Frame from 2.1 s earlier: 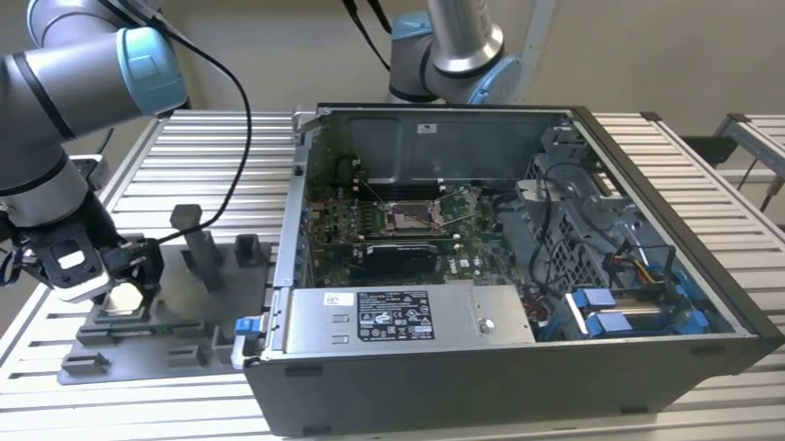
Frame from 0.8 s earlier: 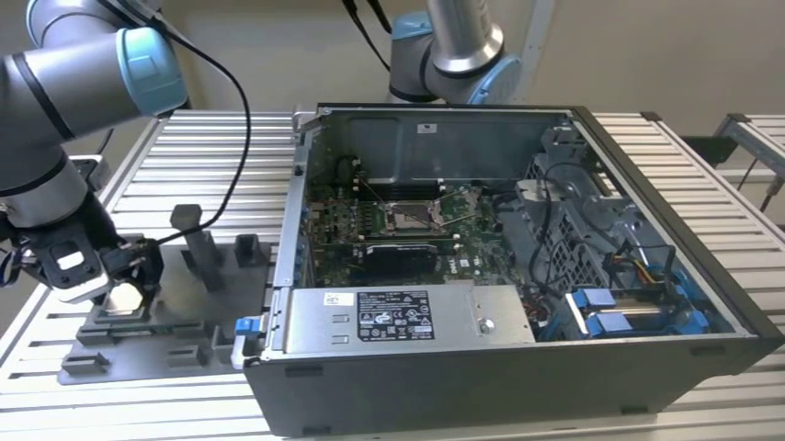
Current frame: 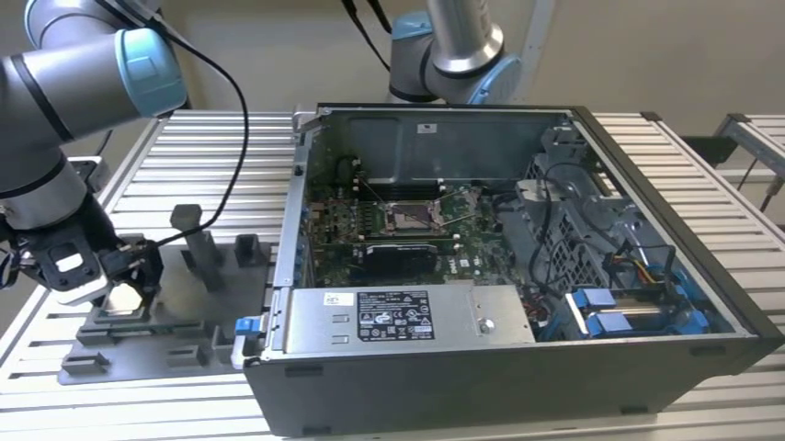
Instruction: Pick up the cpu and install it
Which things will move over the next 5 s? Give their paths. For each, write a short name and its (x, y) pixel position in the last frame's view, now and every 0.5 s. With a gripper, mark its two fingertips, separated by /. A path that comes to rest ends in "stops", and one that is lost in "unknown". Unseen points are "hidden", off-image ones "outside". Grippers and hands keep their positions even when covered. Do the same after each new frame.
silver square CPU: (124, 300) (124, 300) (124, 300) (124, 300) (124, 300) (122, 297) (119, 293) (116, 288) (109, 279) (99, 265) (89, 252)
gripper: (153, 294)/(82, 299) (153, 294)/(82, 299) (153, 294)/(82, 299) (122, 302)/(122, 302) (122, 302)/(122, 302) (122, 302)/(122, 302) (121, 301)/(121, 301) (115, 292)/(115, 292) (107, 281)/(107, 281) (99, 269)/(99, 269) (90, 256)/(90, 256)

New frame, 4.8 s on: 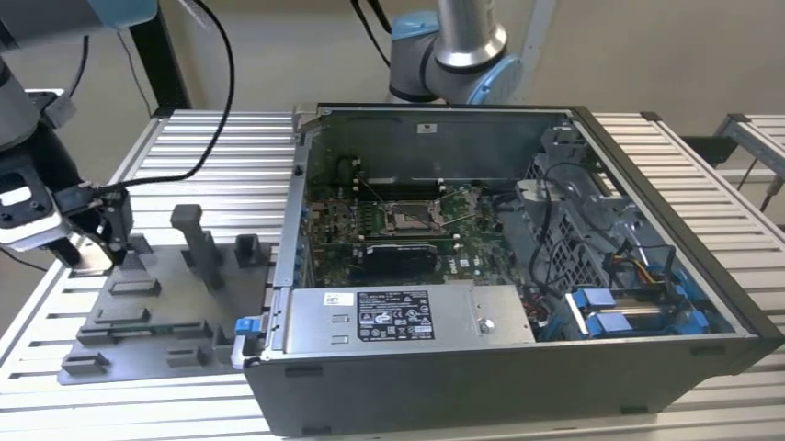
silver square CPU: (93, 257) (83, 245) (72, 233) (62, 221) (51, 208) (41, 194) (31, 181) (31, 181) (31, 181) (36, 181) (50, 180)
gripper: (94, 261)/(94, 261) (85, 250)/(85, 250) (77, 237)/(77, 237) (66, 222)/(66, 222) (55, 206)/(55, 206) (44, 189)/(44, 189) (39, 181)/(39, 181) (38, 181)/(38, 181) (38, 181)/(38, 181) (41, 181)/(41, 181) (55, 180)/(55, 180)

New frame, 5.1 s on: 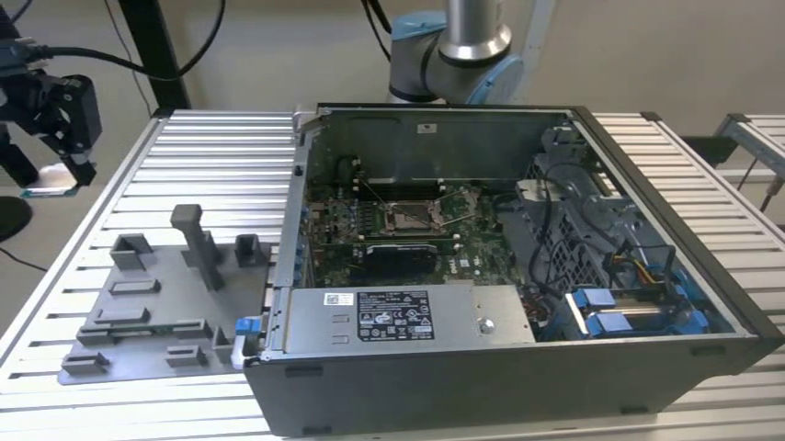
silver square CPU: (53, 180) (74, 179) (97, 177) (122, 176) (148, 175) (173, 173) (199, 172) (222, 169) (246, 168) (269, 167) (292, 166)
gripper: (59, 180)/(59, 180) (77, 179)/(77, 179) (103, 178)/(103, 178) (128, 177)/(128, 177) (153, 175)/(153, 175) (178, 174)/(178, 174) (202, 173)/(202, 173) (226, 171)/(226, 171) (249, 170)/(249, 170) (272, 168)/(272, 168) (295, 167)/(295, 167)

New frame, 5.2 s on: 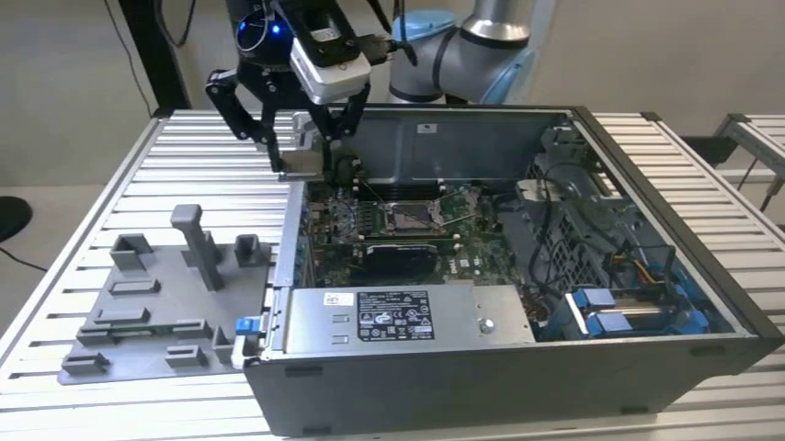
silver square CPU: (302, 165) (327, 164) (349, 162) (368, 160) (380, 159) (392, 158) (405, 157) (402, 147) (400, 136) (397, 126) (395, 119)
gripper: (304, 167)/(304, 167) (326, 165)/(326, 165) (348, 164)/(348, 164) (369, 163)/(369, 163) (390, 162)/(390, 162) (403, 161)/(403, 161) (403, 161)/(403, 161) (402, 154)/(402, 154) (400, 142)/(400, 142) (396, 132)/(396, 132) (393, 123)/(393, 123)

